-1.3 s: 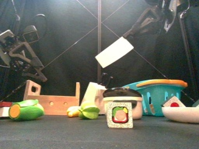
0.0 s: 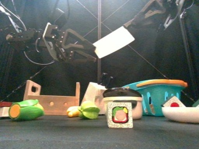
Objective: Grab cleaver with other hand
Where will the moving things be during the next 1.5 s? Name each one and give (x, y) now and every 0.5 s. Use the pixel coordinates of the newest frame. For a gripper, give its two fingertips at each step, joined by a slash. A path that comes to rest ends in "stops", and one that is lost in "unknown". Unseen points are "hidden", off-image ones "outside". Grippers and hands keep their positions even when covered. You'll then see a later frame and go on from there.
toy cleaver with white blade and black handle: (117, 40) (118, 39) (119, 42) (118, 45)
robot's left gripper: (92, 52)/(90, 42) (94, 47)/(93, 39) (93, 44)/(92, 40) (92, 43)/(91, 39)
robot's right gripper: (138, 15)/(137, 21) (138, 14)/(137, 20) (143, 24)/(142, 29) (147, 31)/(146, 37)

